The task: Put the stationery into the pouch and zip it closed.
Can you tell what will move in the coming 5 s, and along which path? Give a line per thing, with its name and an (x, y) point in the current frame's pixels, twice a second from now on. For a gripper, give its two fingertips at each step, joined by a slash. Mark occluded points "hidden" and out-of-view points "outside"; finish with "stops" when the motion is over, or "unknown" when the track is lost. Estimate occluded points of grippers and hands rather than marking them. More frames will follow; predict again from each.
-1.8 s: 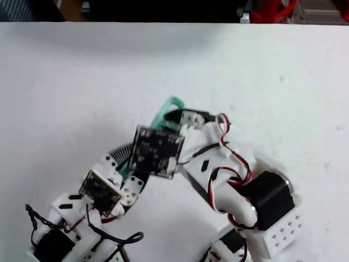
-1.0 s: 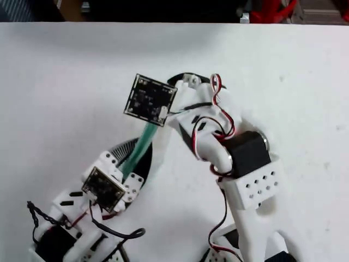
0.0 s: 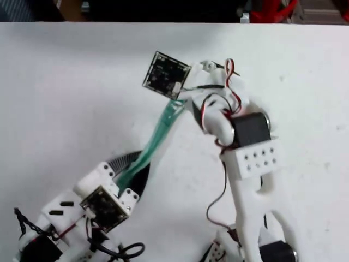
clear pouch with teal zipper: (152, 143) (154, 145) (154, 146) (155, 146) (154, 145) (154, 145) (143, 154) (142, 160) (142, 163) stops
left gripper: (145, 151)/(151, 156) (144, 154)/(150, 160) (144, 156)/(150, 162) (145, 154)/(151, 161) (146, 153)/(151, 160) (146, 153)/(151, 160) (132, 153)/(153, 179) (134, 153)/(146, 169) (136, 156)/(143, 165) (137, 159)/(143, 166) (137, 160)/(143, 166)
right gripper: (189, 74)/(190, 70) (225, 75)/(227, 72) (236, 88)/(240, 81) (207, 119)/(216, 100) (178, 128)/(191, 103) (173, 130)/(179, 115) (155, 145)/(158, 135) (152, 152)/(154, 144) (153, 154)/(156, 144) (158, 152)/(162, 137) (158, 157)/(164, 141)

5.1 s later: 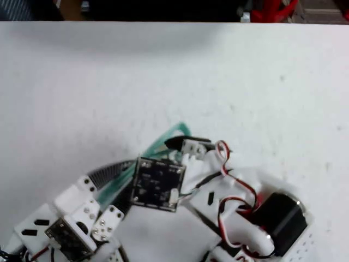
right gripper: (158, 159)/(164, 142) (154, 156)/(156, 151) (157, 156)/(160, 153) (160, 156)/(162, 152) (167, 149)/(169, 145) (176, 149)/(182, 140) (179, 162)/(190, 145) (177, 150)/(181, 144) (192, 140)/(201, 129) (226, 109)/(234, 103) (235, 101)/(252, 91)

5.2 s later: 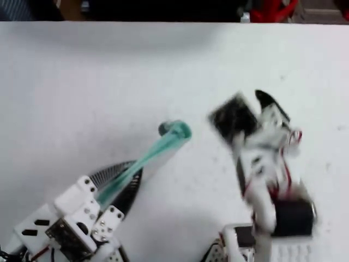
clear pouch with teal zipper: (143, 164) (142, 164) (141, 164) (140, 164) (143, 164) (161, 151) (177, 138) (184, 132) (189, 127) (189, 131) (189, 135)
green and white glue stick: hidden hidden hidden hidden hidden hidden hidden hidden (172, 125) (171, 131) (171, 137)
dark red pen: hidden hidden hidden hidden hidden hidden hidden hidden (175, 123) (172, 126) (170, 130)
white pen: hidden hidden hidden hidden hidden hidden hidden hidden (188, 123) (187, 130) (187, 136)
orange pencil: hidden hidden hidden hidden hidden hidden hidden hidden (181, 144) (183, 150) (184, 157)
left gripper: (137, 160)/(143, 166) (137, 160)/(143, 166) (138, 160)/(144, 166) (138, 160)/(144, 166) (138, 160)/(144, 166) (129, 153)/(145, 164) (114, 142)/(138, 154) (93, 129)/(117, 133) (76, 118)/(102, 116) (80, 117)/(105, 116) (83, 115)/(109, 116)
right gripper: (232, 104)/(256, 90) (202, 135)/(220, 102) (172, 167)/(183, 114) (166, 176)/(170, 120) (152, 179)/(149, 126) (159, 152)/(158, 126) (179, 128)/(181, 122) (208, 119)/(212, 116) (231, 113)/(238, 111) (227, 117)/(240, 113) (224, 121)/(242, 115)

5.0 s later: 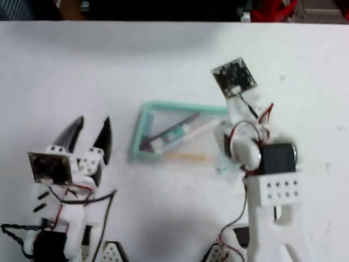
left gripper: (83, 115)/(109, 116) (51, 145)/(86, 147) (27, 171)/(61, 170) (53, 151)/(72, 151) (87, 131)/(99, 133) (92, 139)/(103, 141) (98, 148)/(106, 149) (102, 157)/(109, 158) (105, 168)/(112, 169) (107, 175)/(114, 176) (107, 175)/(114, 176)
right gripper: (224, 121)/(242, 115) (240, 132)/(252, 127) (250, 152)/(255, 150) (231, 141)/(235, 139) (210, 125)/(214, 124) (206, 135)/(210, 134) (201, 144)/(206, 143) (200, 156)/(205, 154) (201, 169)/(206, 166) (209, 181)/(214, 180) (209, 181)/(214, 180)

